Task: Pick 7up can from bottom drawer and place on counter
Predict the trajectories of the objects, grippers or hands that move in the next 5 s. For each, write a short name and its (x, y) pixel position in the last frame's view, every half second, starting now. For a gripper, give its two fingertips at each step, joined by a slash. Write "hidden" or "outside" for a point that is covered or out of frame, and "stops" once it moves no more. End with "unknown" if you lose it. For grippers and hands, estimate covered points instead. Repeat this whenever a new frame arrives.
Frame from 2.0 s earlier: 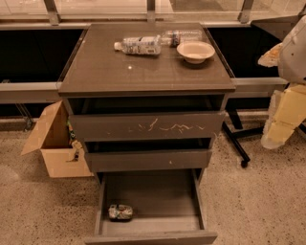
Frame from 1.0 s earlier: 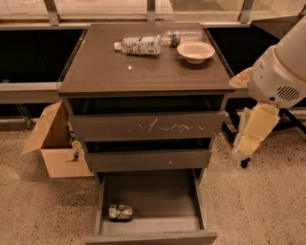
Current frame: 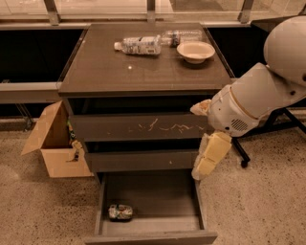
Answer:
robot gripper with yellow fingers: (191, 110)/(197, 178) (169, 127)/(179, 193) (151, 142)/(162, 204) (137, 156)/(147, 212) (132, 160)/(143, 215) (129, 163)/(140, 215) (123, 168)/(133, 215) (120, 175)/(129, 220) (117, 182)/(124, 224) (118, 185)/(123, 226) (120, 189)/(122, 227)

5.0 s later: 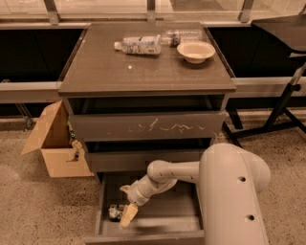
white and green 7up can: (120, 212) (120, 212) (120, 212) (120, 212) (120, 212) (120, 211) (118, 209) (119, 209) (122, 210) (122, 209) (124, 207)
robot gripper with yellow fingers: (120, 189)/(122, 227) (122, 191)/(122, 227) (124, 191)/(123, 227) (126, 191)/(124, 227) (127, 191)/(124, 227) (124, 194)/(123, 223) (119, 201)/(121, 216) (120, 200)/(122, 216) (123, 200)/(127, 218) (124, 199)/(127, 217) (126, 196)/(129, 215)

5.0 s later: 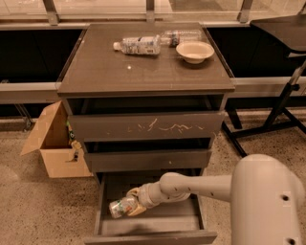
white and green 7up can: (124, 207) (128, 206) (132, 205) (133, 197) (133, 187) (132, 175) (133, 169) (136, 148) (137, 124) (133, 102) (130, 80)
robot gripper with yellow fingers: (126, 196)/(129, 215) (131, 193)/(133, 214) (135, 191)/(138, 214) (136, 183)/(139, 207) (136, 171)/(140, 197) (136, 158)/(141, 185) (137, 153)/(142, 179) (140, 131)/(146, 159) (141, 104)/(148, 135) (140, 82)/(144, 115) (139, 59)/(141, 94)

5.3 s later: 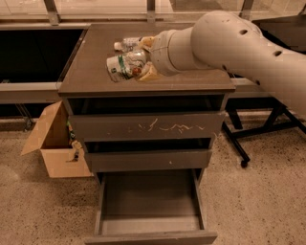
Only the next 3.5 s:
white and green 7up can: (127, 66) (123, 58) (118, 50) (114, 45) (109, 46) (109, 49) (112, 52) (124, 51)
robot gripper with yellow fingers: (138, 44)/(138, 80) (133, 39)/(132, 72) (128, 34)/(127, 64) (124, 32)/(121, 59) (120, 34)/(115, 59) (120, 40)/(114, 62) (122, 42)/(114, 66) (129, 37)/(112, 72)

